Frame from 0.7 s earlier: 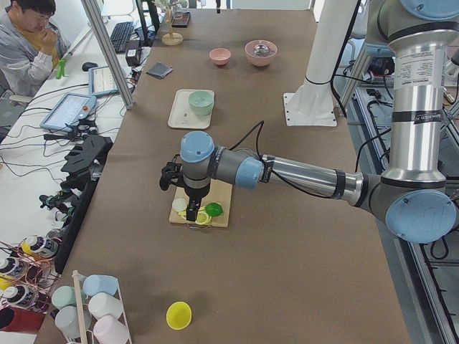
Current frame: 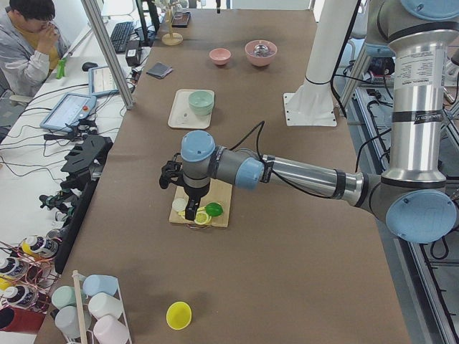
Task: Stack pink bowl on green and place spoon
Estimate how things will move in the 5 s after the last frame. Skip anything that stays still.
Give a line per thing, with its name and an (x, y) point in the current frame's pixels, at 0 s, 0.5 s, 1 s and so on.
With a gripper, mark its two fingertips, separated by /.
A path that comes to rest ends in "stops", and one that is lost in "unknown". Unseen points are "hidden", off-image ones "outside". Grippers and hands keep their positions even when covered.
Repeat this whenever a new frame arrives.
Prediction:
small pink bowl: (220, 57) (220, 57) (220, 57) (220, 57) (220, 57) (220, 57) (219, 57) (210, 60) (202, 65) (200, 80) (200, 89)
robot's left gripper: (192, 217)/(200, 195) (193, 215)/(201, 193) (195, 213)/(204, 191) (197, 211)/(205, 189) (199, 213)/(207, 191) (199, 214)/(207, 193) (198, 212)/(206, 191) (198, 183)/(198, 165) (201, 174)/(198, 159) (202, 174)/(199, 164) (202, 171)/(201, 168)
robot's right gripper: (219, 12)/(218, 7) (220, 12)/(219, 7) (222, 12)/(221, 8) (220, 20)/(220, 14) (221, 41)/(222, 35) (220, 51)/(221, 45) (220, 53)/(221, 51) (213, 53)/(213, 53) (206, 63)/(206, 63) (204, 77)/(204, 77) (207, 86)/(207, 86)

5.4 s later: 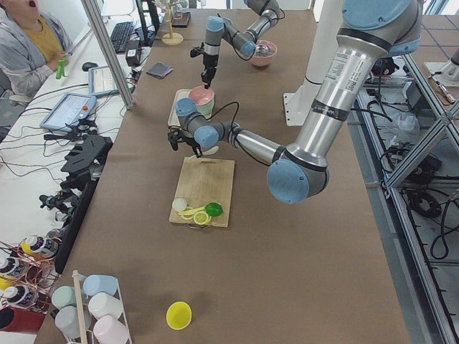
white spoon: (206, 153) (201, 117) (199, 105) (198, 101) stops
robot's left gripper: (199, 158)/(198, 157) (193, 123)/(192, 122) (189, 99)/(189, 98) (190, 103)/(186, 94) (188, 148)/(187, 132) (183, 209)/(190, 190) (190, 228)/(196, 205) (197, 219)/(204, 196) (203, 219)/(210, 196) (213, 219)/(218, 196) (217, 227)/(222, 203)
robot's right gripper: (205, 88)/(206, 87) (201, 75)/(207, 72) (207, 54)/(213, 50) (211, 46)/(215, 43) (213, 35)/(215, 30) (213, 24)/(213, 18) (214, 20)/(214, 14) (214, 20)/(213, 14) (216, 17)/(215, 12) (216, 12)/(215, 7) (216, 15)/(215, 8)

